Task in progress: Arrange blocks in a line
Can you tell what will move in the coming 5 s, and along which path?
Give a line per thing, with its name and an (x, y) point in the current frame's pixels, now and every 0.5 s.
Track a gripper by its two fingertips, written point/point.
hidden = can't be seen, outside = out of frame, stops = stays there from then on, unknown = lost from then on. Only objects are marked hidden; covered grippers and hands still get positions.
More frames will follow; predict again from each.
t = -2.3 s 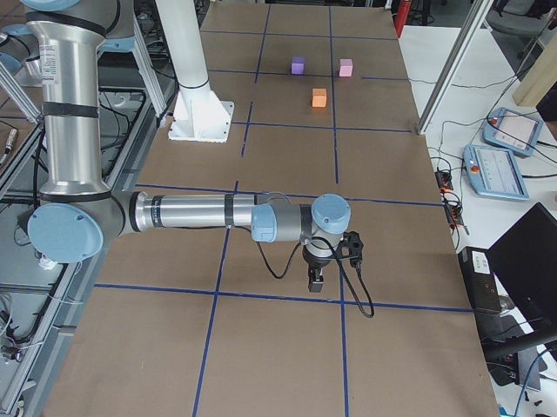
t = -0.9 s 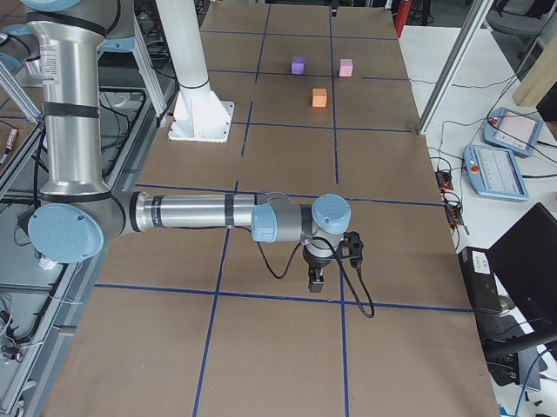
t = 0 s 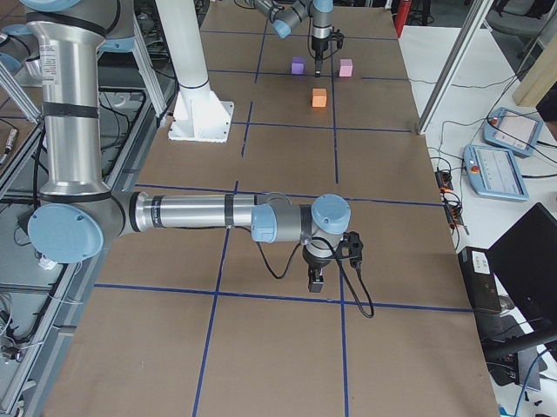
orange block: (319, 98) (319, 98) (319, 98) (319, 98) (319, 98) (320, 94) (322, 86) (324, 77) (325, 71) (326, 64) (324, 60)
right gripper: (318, 76)/(318, 71) (318, 86)/(318, 80) (319, 94)/(319, 88) (319, 97)/(319, 91) (319, 101)/(319, 95) (319, 98)/(319, 93) (321, 89)/(321, 83) (322, 80)/(322, 75) (323, 74)/(323, 69) (323, 68)/(323, 63) (322, 63)/(322, 58)

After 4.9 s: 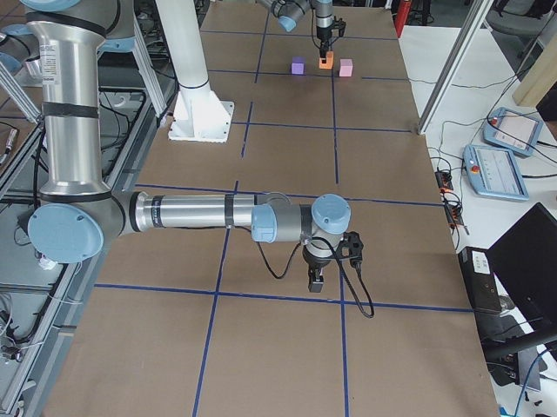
right gripper: (324, 63)/(324, 58) (319, 64)/(319, 59) (318, 66)/(319, 61) (320, 63)/(321, 58) (327, 51)/(327, 45) (334, 38)/(334, 33) outside outside outside outside outside

